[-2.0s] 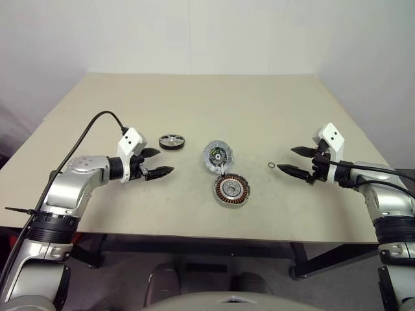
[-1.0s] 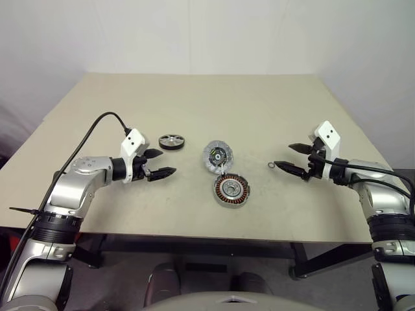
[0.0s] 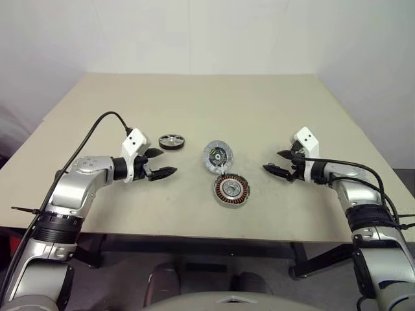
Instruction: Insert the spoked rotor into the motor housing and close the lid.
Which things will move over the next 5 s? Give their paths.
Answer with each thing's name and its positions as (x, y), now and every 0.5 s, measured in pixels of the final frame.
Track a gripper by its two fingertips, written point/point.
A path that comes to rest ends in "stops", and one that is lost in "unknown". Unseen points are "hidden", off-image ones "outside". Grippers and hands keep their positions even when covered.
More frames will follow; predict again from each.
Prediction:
small metal washer: (272, 165) (272, 165) (273, 163) (261, 166) (239, 173) (231, 186) stops
right gripper: (276, 153)/(263, 166) (279, 158)/(267, 168) (274, 161)/(271, 165) (263, 164)/(260, 168) (241, 171)/(238, 176) (233, 183)/(230, 188) (234, 184)/(231, 190) (234, 180)/(230, 189) (231, 176)/(228, 186) (229, 177)/(229, 181) (233, 183)/(232, 186)

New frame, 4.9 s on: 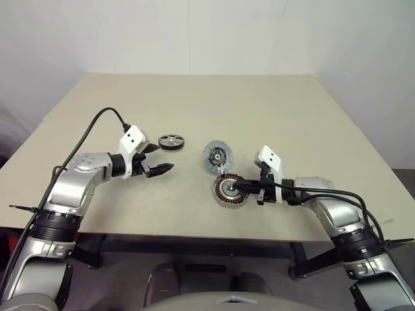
left gripper: (160, 147)/(174, 165) (160, 147)/(174, 165) (159, 146)/(174, 164) (158, 145)/(172, 163) (156, 144)/(171, 162) (155, 144)/(169, 161) (154, 144)/(168, 161) (155, 147)/(165, 156) (163, 148)/(168, 149) (169, 143)/(172, 146) (175, 139)/(176, 142)
right gripper: (233, 183)/(233, 186) (230, 181)/(229, 184) (227, 182)/(227, 185) (226, 181)/(225, 183) (227, 175)/(225, 178) (227, 171)/(225, 174) (225, 170)/(223, 173) (227, 171)/(225, 174) (230, 172)/(228, 175) (231, 171)/(229, 174) (232, 170)/(230, 173)

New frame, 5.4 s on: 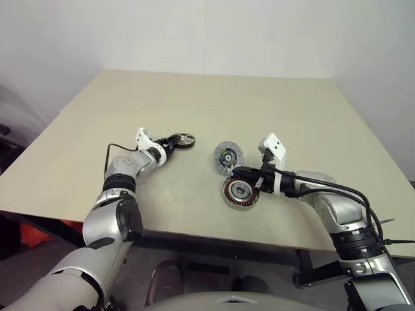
spoked rotor: (182, 141) (181, 140) (176, 142) (167, 141) (158, 138) stops
left gripper: (180, 135)/(180, 139) (179, 137)/(179, 140) (175, 138)/(176, 141) (172, 137)/(174, 140) (160, 135)/(162, 138) (152, 135)/(154, 138) (150, 134)/(154, 137) (151, 133)/(155, 137) (153, 128)/(157, 133) (153, 131)/(157, 136) (151, 134)/(156, 138)
right gripper: (233, 169)/(231, 172) (232, 167)/(231, 170) (233, 157)/(232, 160) (232, 149)/(232, 152) stops

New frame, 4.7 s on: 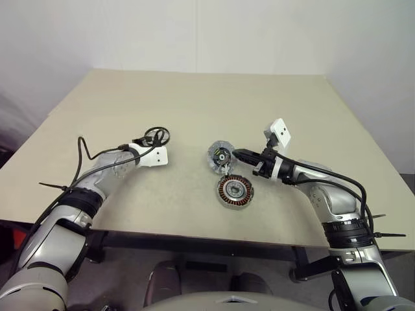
spoked rotor: (158, 137) (158, 137) (158, 137) (157, 135) (153, 132) (146, 124) (166, 107) (167, 104) (183, 125) (195, 115) (198, 117)
left gripper: (152, 135)/(156, 139) (151, 134)/(156, 138) (153, 132)/(157, 137) (153, 131)/(156, 134) (150, 130)/(154, 132) (146, 128)/(149, 129) (172, 106)/(174, 109) (165, 95)/(168, 98) (176, 115)/(179, 118) (183, 104)/(187, 108) (183, 107)/(186, 110)
right gripper: (233, 151)/(232, 154) (233, 150)/(232, 153) (233, 149)/(233, 152) (234, 147)/(234, 150) (235, 146)/(234, 149) (234, 146)/(233, 149) (234, 148)/(233, 150) (235, 147)/(234, 150) (239, 145)/(238, 147) (242, 135)/(241, 138) (242, 128)/(241, 131)

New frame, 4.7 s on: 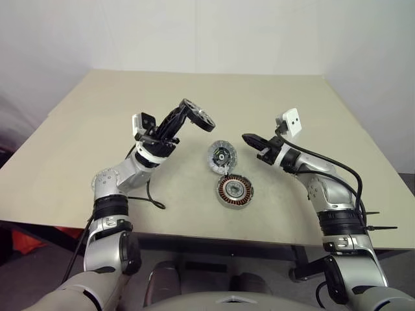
spoked rotor: (198, 115) (198, 118) (197, 119) (200, 123) (203, 125) (204, 127) (204, 128) stops
left gripper: (184, 105)/(187, 108) (182, 109)/(185, 112) (180, 111)/(183, 114) (183, 114)/(186, 117) (186, 116)/(189, 118) (188, 118)/(191, 121) (188, 119)/(191, 122) (188, 121)/(191, 123) stops
right gripper: (243, 134)/(242, 137) (242, 124)/(241, 127) (240, 115)/(239, 118) (235, 113)/(230, 118) (220, 115)/(216, 120) (210, 118)/(207, 121) (207, 119)/(204, 123) (206, 120)/(202, 124) (205, 122)/(202, 125) stops

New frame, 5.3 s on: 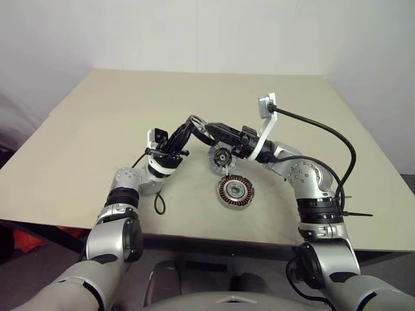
spoked rotor: (204, 130) (204, 130) (202, 130) (203, 131) (203, 132) (211, 131) (220, 132) (214, 134) (211, 137) (217, 137) (237, 150)
left gripper: (189, 122)/(192, 124) (189, 122)/(192, 124) (187, 122)/(191, 124) (188, 122)/(191, 125) (189, 122)/(192, 125) (198, 121)/(202, 123) (211, 120)/(214, 123) (199, 117)/(204, 122) (196, 124)/(199, 130) (193, 139)/(195, 145) (191, 146)/(192, 148)
right gripper: (207, 124)/(205, 126) (207, 124)/(205, 128) (206, 124)/(202, 126) (205, 123)/(202, 126) (204, 122)/(202, 125) (212, 122)/(210, 126) (222, 125)/(220, 128) (213, 126)/(211, 129) (211, 128)/(208, 131) (217, 128)/(215, 131) (237, 141)/(233, 146)

